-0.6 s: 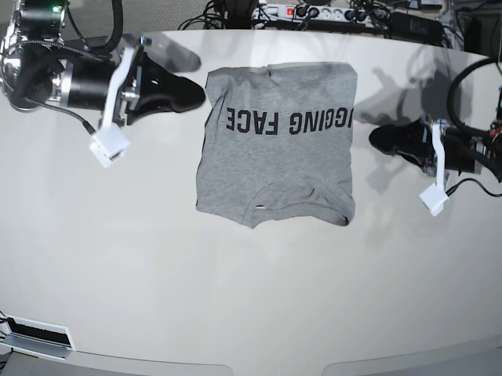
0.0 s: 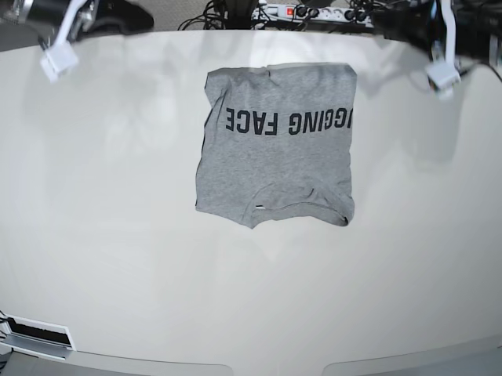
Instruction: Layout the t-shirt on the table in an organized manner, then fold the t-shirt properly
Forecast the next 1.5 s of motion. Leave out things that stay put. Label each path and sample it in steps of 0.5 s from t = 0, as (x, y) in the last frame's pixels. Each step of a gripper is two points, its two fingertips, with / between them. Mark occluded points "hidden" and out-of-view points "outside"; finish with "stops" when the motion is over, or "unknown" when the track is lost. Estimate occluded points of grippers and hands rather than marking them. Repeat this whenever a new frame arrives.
robot's left gripper: (383, 13)/(383, 13) outside outside outside
robot's right gripper: (152, 25)/(152, 26) outside outside outside

